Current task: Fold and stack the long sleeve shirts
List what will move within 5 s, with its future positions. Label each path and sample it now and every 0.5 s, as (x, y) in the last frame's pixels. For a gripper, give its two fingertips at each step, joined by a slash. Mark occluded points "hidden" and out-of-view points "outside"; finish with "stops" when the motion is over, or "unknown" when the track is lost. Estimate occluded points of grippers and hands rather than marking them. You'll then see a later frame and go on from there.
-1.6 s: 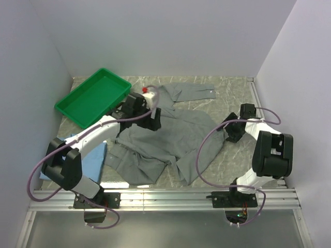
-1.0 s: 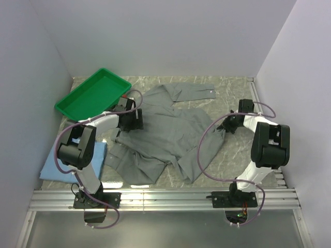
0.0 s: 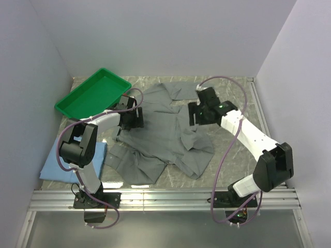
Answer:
robot's right gripper: (191, 123)/(203, 122) (189, 133)/(200, 134) (177, 143)/(188, 141) (185, 137)/(196, 136) (193, 127)/(199, 128) (188, 131)/(195, 136) (188, 128)/(190, 130) (205, 122)/(205, 122) (231, 102)/(231, 102) (231, 97)/(240, 101) (193, 133)/(202, 135)

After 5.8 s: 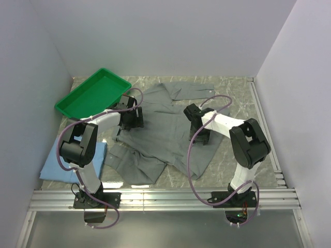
grey long sleeve shirt: (169, 131) (170, 130) (171, 129) (171, 129) (173, 128) (177, 126) stops
robot's left gripper: (130, 128)/(143, 126) (129, 128)/(142, 126) (129, 128)/(142, 126) (129, 129)/(142, 126) (132, 124)/(144, 121) (142, 113)/(154, 108) (127, 108)/(141, 103) (101, 134)/(116, 126) (96, 134)/(110, 126) (94, 134)/(108, 126) (94, 133)/(107, 125)
robot's right gripper: (195, 142)/(204, 144) (223, 148)/(231, 152) (251, 146)/(256, 154) (208, 132)/(216, 136) (200, 126)/(207, 130) (222, 118)/(229, 123) (186, 121)/(197, 121) (137, 165)/(141, 158) (133, 182)/(136, 172) (141, 181)/(142, 174) (142, 172)/(142, 172)

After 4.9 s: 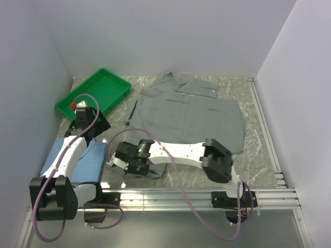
grey long sleeve shirt: (177, 125) (181, 128) (179, 131) (179, 131) (179, 131) (179, 131) (179, 132) (178, 133) (177, 134) (177, 132) (176, 130)
robot's left gripper: (93, 133)/(107, 125) (95, 133)/(109, 125) (109, 139)/(121, 130) (125, 150)/(138, 143) (124, 152)/(134, 147) (131, 151)/(138, 148) (135, 152)/(135, 152) (132, 154)/(132, 154) (131, 154)/(131, 154) (129, 154)/(129, 154) (129, 143)/(129, 143)
robot's right gripper: (143, 174)/(143, 174) (141, 167)/(141, 166) (161, 148)/(169, 139) (214, 137)/(227, 142) (220, 135)/(230, 140) (219, 132)/(228, 138) (219, 135)/(228, 141) (218, 136)/(226, 141) (221, 139)/(222, 139) (226, 136)/(226, 136) (237, 141)/(237, 141)

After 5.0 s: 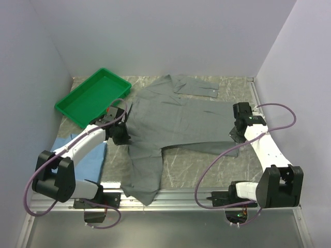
grey long sleeve shirt: (176, 130) (177, 127) (178, 127) (178, 127) (177, 127) (176, 127) (176, 127) (176, 127) (178, 123) (178, 119) (178, 118)
robot's left gripper: (129, 143)/(129, 143) (134, 132)/(134, 132) (132, 128)/(144, 123) (132, 126)/(144, 121) (127, 128)/(140, 122) (104, 113)/(120, 106) (91, 126)/(108, 118) (89, 127)/(106, 118) (91, 127)/(107, 119) (93, 128)/(109, 120) (95, 130)/(111, 122)
robot's right gripper: (237, 141)/(237, 141) (238, 139)/(238, 139) (235, 136)/(240, 140) (226, 132)/(233, 138) (223, 144)/(230, 149) (174, 138)/(183, 136) (141, 177)/(145, 167) (143, 176)/(143, 176) (152, 154)/(152, 154) (169, 127)/(177, 124) (141, 152)/(147, 141)

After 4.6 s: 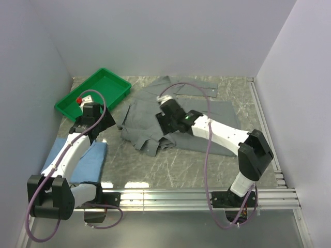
robot's left gripper: (94, 129)/(111, 121) (95, 130)/(111, 122) (95, 130)/(111, 122) (95, 130)/(111, 122) (95, 130)/(111, 122) (97, 130)/(113, 122) (108, 140)/(123, 132) (115, 145)/(127, 137) (122, 143)/(130, 137) (129, 139)/(130, 138) (129, 151)/(129, 151)
robot's right gripper: (163, 130)/(172, 125) (142, 156)/(147, 145) (148, 158)/(152, 146) (150, 155)/(152, 147) (152, 151)/(152, 151) (150, 123)/(150, 123) (173, 102)/(173, 102) (181, 89)/(181, 89) (177, 78)/(177, 78) (171, 78)/(171, 78) (165, 87)/(165, 87)

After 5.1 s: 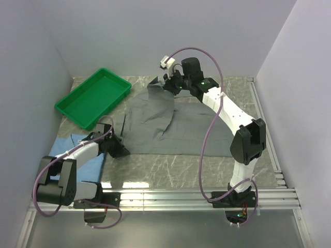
robot's left gripper: (129, 152)/(129, 152) (127, 157)/(129, 154) (120, 144)/(129, 136) (143, 135)/(148, 130) (153, 130)/(155, 126) (155, 128)/(158, 124) (151, 132)/(155, 126) (135, 136)/(141, 129) (122, 141)/(133, 132) (118, 136)/(132, 128) (111, 125)/(128, 120)
robot's right gripper: (164, 87)/(164, 87) (160, 78)/(160, 78) (159, 81)/(159, 81) (158, 86)/(158, 86) (156, 87)/(156, 87) (159, 86)/(159, 86) (166, 100)/(166, 100) (182, 124)/(182, 124) (197, 137)/(199, 133) (198, 139)/(213, 132) (190, 132)/(206, 138)

